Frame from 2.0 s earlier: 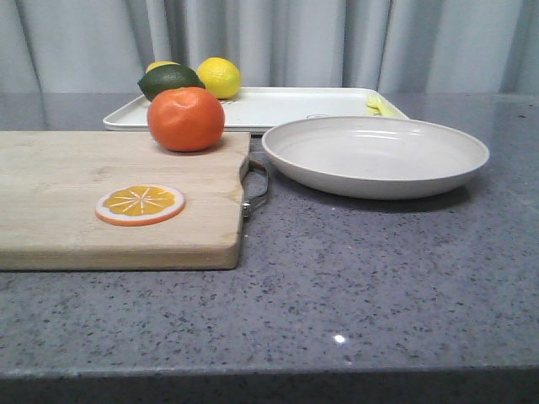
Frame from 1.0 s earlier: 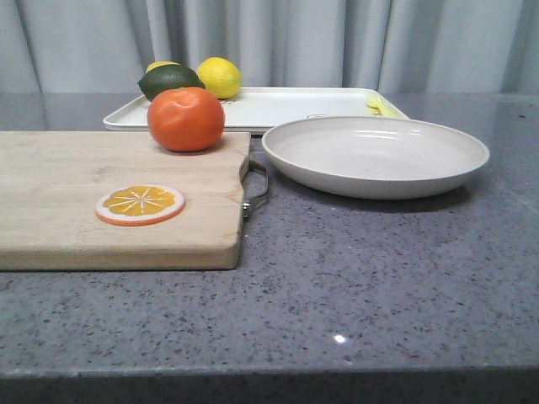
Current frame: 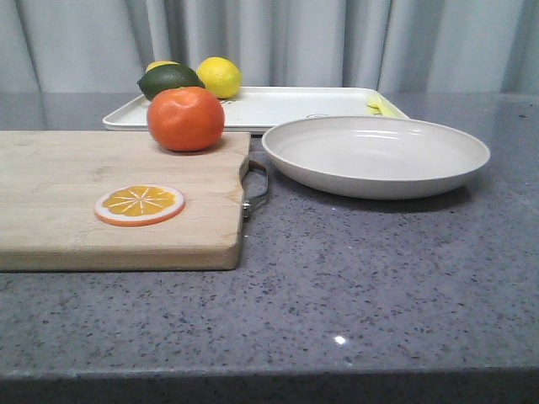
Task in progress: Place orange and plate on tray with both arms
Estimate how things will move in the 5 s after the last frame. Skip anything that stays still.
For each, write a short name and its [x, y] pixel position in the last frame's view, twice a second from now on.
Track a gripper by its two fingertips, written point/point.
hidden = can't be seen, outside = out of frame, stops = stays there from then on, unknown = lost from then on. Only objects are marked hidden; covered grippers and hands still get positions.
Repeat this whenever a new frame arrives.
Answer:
whole orange: [185, 119] [185, 119] [185, 119] [185, 119] [185, 119] [185, 119] [185, 119] [185, 119] [185, 119] [182, 119] [214, 104]
robot's left gripper: outside outside outside outside outside outside [109, 30]/[164, 19] [153, 86]/[205, 77] [159, 88]/[211, 77] [163, 111]/[214, 100] [167, 112]/[210, 103]

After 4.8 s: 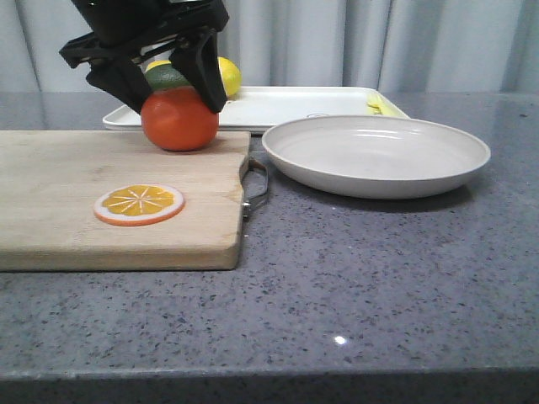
whole orange: [179, 119] [265, 83] [341, 109] [366, 136] stops
robot's left gripper: [166, 116]/[211, 107] [219, 64]/[263, 53] [353, 116]/[405, 109] [349, 125]/[398, 124] [344, 132]/[404, 131] [333, 73]/[390, 66] outside outside outside outside outside

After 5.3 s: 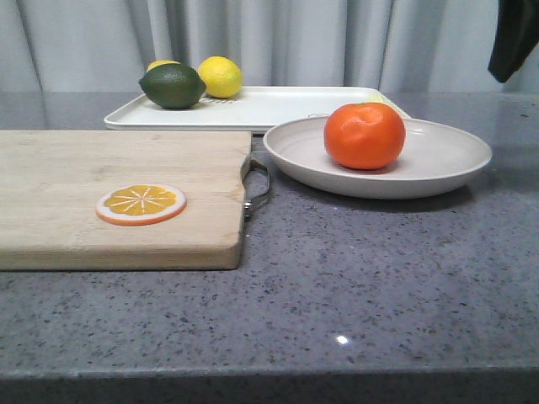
whole orange: [364, 136] [364, 136] [364, 136] [366, 134] [351, 102] [311, 19] [290, 53] [285, 75] [284, 82] [280, 86] [275, 91]
round off-white plate: [376, 157] [376, 157] [376, 157] [380, 155] [365, 121] [322, 37] [298, 68] [292, 88] [290, 92] [289, 97] [287, 104]
robot's right gripper: [503, 66]/outside [450, 121]/[491, 121] [448, 147]/[481, 147] [472, 143]/[478, 144] [452, 100]/[457, 101] [408, 25]/[412, 26] [368, 57]/[371, 58] [358, 88]/[361, 89] [355, 93]/[358, 94] [354, 92]/[359, 94] [351, 64]/[360, 69]

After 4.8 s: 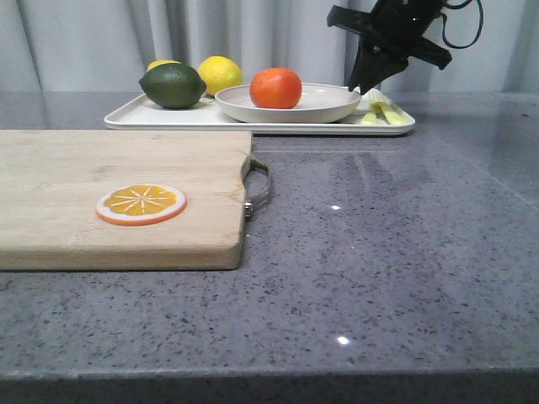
robot's right gripper: [351, 82]/[361, 86] [358, 42]/[359, 42] outside outside outside outside stops

